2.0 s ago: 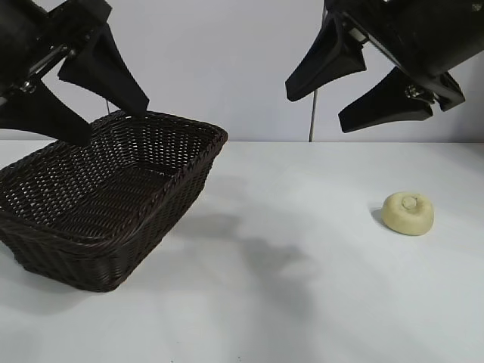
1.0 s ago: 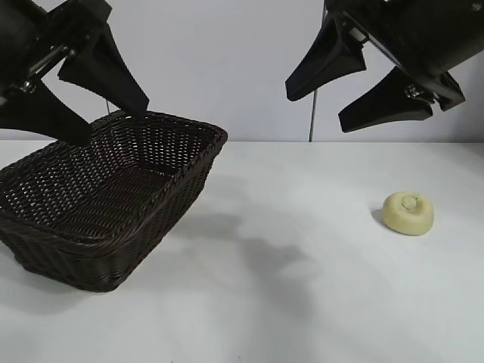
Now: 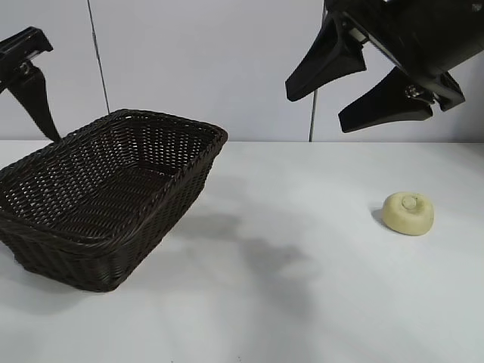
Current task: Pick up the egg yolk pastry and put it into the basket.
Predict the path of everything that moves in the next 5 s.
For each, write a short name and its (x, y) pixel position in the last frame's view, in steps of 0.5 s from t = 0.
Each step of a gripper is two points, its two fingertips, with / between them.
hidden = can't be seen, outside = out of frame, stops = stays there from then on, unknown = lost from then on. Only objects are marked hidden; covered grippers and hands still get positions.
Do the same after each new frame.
dark brown wicker basket: (106, 198) (106, 198) (106, 198) (132, 194) (142, 170) (162, 171) (195, 217) (205, 217) stops
left gripper: (58, 141)/(0, 170) (58, 185)/(0, 214) (64, 233)/(17, 275) (55, 226)/(38, 249) (38, 198)/(23, 210) (68, 178)/(44, 185) (104, 212)/(79, 212) (113, 218)/(84, 215) (129, 162)/(68, 173) (71, 130)/(8, 129) (9, 129)/(0, 125)

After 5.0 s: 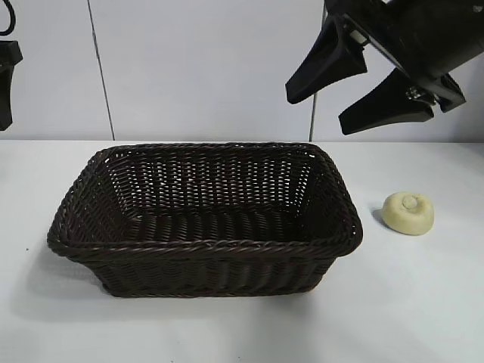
pale yellow egg yolk pastry: (408, 213) (408, 213) (408, 213) (408, 213) (408, 213) (408, 213) (408, 213) (408, 212) (414, 201) (434, 126) (343, 126)
right gripper: (289, 99)/(342, 129) (288, 101)/(342, 131) (287, 103)/(340, 134) (287, 104)/(340, 135) (312, 107)/(369, 131) (366, 118)/(428, 131) (417, 158)/(477, 172) (394, 197)/(444, 207) (410, 204)/(428, 201) (428, 132)/(448, 127) (336, 130)/(356, 124)

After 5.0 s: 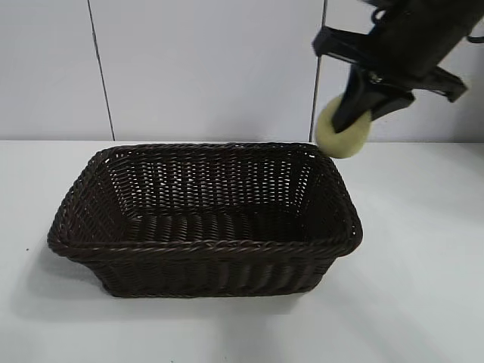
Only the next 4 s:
pale yellow egg yolk pastry: (343, 126) (221, 133) (204, 205) (208, 234) (210, 233) stops
right gripper: (336, 130)/(356, 124) (217, 141)/(235, 134) (200, 210)/(221, 203) (182, 202)/(235, 201) (250, 162)/(306, 161) (363, 143)/(412, 146) (454, 142)/(482, 148) (482, 166)/(482, 174) outside

